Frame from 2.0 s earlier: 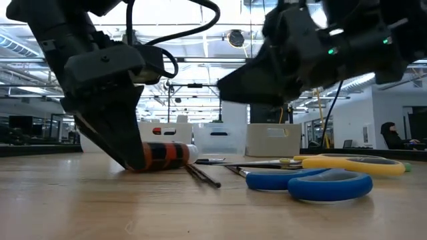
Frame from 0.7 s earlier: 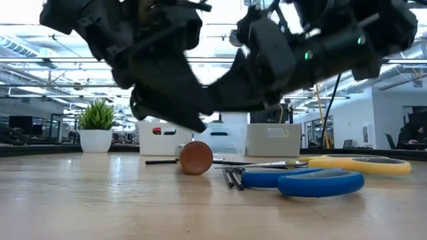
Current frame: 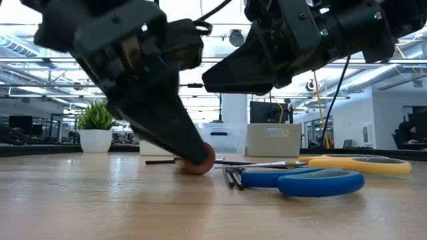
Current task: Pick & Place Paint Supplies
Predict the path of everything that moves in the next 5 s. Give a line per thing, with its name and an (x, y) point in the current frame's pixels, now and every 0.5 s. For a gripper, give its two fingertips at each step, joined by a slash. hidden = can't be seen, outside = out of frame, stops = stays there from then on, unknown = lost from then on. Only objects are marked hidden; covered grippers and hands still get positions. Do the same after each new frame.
orange and black glue bottle: (195, 157) (190, 156) (185, 155) (186, 155) (189, 154) (188, 132) (207, 61) (220, 31) (222, 19) (223, 6) (223, 5)
robot's left gripper: (207, 154)/(209, 149) (243, 140)/(249, 137) (233, 70)/(234, 60) outside outside (175, 3)/outside (191, 14)/outside (198, 4)/outside (211, 0)/outside outside outside
robot's right gripper: (200, 70)/(203, 78) (204, 82)/(209, 86) (218, 34)/(222, 44) (192, 102)/(202, 105) (197, 156)/(211, 150) (197, 131)/(202, 130) (224, 49)/(225, 54) outside/(240, 9) outside/(236, 5) stops

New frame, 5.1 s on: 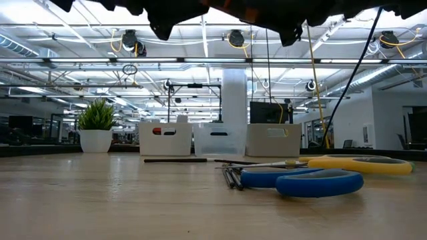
orange and black glue bottle: (223, 5) (219, 5) (214, 3) (194, 19) (158, 64) (153, 107) (151, 128) stops
robot's left gripper: (208, 3)/outside (208, 1)/outside outside (172, 6)/outside (151, 54)/(155, 51) (149, 103)/(155, 102) (149, 124)/(154, 123) (144, 125)/(150, 124) (149, 118)/(155, 117) (147, 118)/(153, 117) (148, 123)/(154, 123)
robot's right gripper: outside/(236, 4) outside/(237, 6) outside/(237, 9) outside/(239, 22) (234, 9)/(233, 30) (235, 11)/(234, 31) stops

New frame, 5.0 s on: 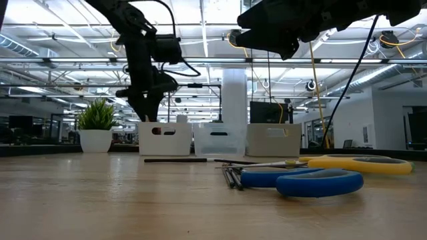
yellow scissors: (330, 165) (330, 165) (330, 165) (330, 165) (330, 165) (330, 165) (330, 165) (332, 165) (337, 166) (320, 129) (267, 65)
blue scissors: (304, 180) (304, 180) (304, 180) (304, 180) (304, 180) (304, 180) (304, 180) (304, 180) (310, 183) (318, 187) (319, 189)
robot's left gripper: (148, 123)/(154, 123) (149, 125)/(156, 125) (148, 124)/(157, 123) (147, 123)/(159, 122) (164, 82)/(173, 77) (158, 34)/(156, 18) (142, 15)/outside (142, 17)/outside (142, 20)/outside stops
robot's right gripper: (235, 13)/(234, 32) (236, 16)/(235, 34) (236, 16)/(235, 34) (236, 16)/(235, 34) (238, 21)/(236, 38) (250, 14)/(244, 33) (311, 83)/(295, 92) (371, 126)/(347, 124) (379, 173)/(358, 165) (360, 150)/(353, 149) (284, 69)/(283, 71)

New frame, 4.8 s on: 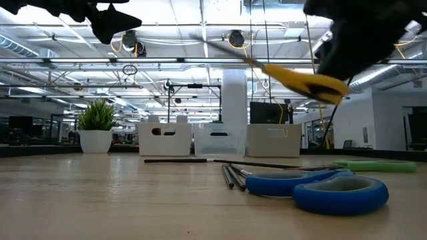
yellow scissors: (286, 75) (258, 70) (264, 96) (272, 116) (272, 127) (274, 134) (274, 139) hidden hidden hidden hidden
green scissors: (357, 166) (357, 166) (357, 166) (357, 166) (357, 166) (357, 166) (357, 166) (357, 166) (357, 166) (350, 159) (333, 142)
robot's right gripper: (310, 85)/(308, 87) (257, 72)/(260, 74) (275, 102)/(278, 102) (279, 113)/(282, 114) (276, 125)/(279, 125) (273, 124)/(281, 125) (258, 105)/(265, 109) (276, 61)/(271, 73) (376, 120)/(360, 121) (382, 165)/(368, 163) (391, 185)/(384, 182)

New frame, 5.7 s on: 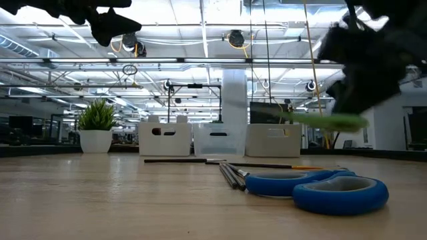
green scissors: (309, 119) (268, 82) (264, 98) (267, 117) (269, 122) (271, 125) (272, 128) (273, 131) (274, 133) hidden hidden
blue scissors: (319, 189) (319, 189) (319, 189) (319, 189) (319, 189) (319, 189) (319, 189) (319, 189) (320, 186) (322, 181) (320, 175)
robot's right gripper: (332, 116)/(328, 117) (276, 74)/(277, 78) (273, 97)/(276, 99) (276, 119)/(279, 120) (278, 120)/(281, 121) (280, 123)/(284, 124) (277, 121)/(286, 124) (238, 46)/(239, 58) outside/(272, 7) (347, 171)/(284, 162) (305, 183)/(283, 173)

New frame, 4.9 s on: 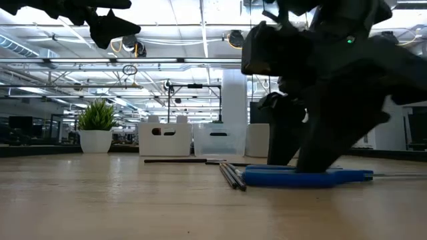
blue scissors: (324, 177) (301, 174) (277, 172) (282, 172) (299, 172) (298, 171) (295, 170) (292, 169) (291, 169) (291, 169) (284, 167)
thin dark paintbrush: (227, 175) (203, 175) (169, 175) stops
thin dark paintbrush: (234, 177) (211, 176) (183, 176) (176, 176) stops
paintbrush with silver ferrule: (236, 171) (224, 169) (211, 169) (200, 169) stops
robot's left gripper: (141, 27)/(130, 3) (141, 27)/(130, 3) (141, 27)/(130, 3) (141, 27)/(130, 3) (141, 28)/(130, 2) (156, 48)/(149, 25) (169, 61)/(162, 40) (176, 74)/(168, 54) (226, 114)/(213, 133) (241, 137)/(230, 161) (232, 134)/(225, 161)
robot's right gripper: (307, 179)/(280, 169) (324, 209)/(311, 199) (321, 217)/(312, 211) (279, 159)/(278, 159) (256, 121)/(256, 122) (368, 145)/(368, 145) (383, 174)/(383, 174) (396, 198)/(396, 198) stops

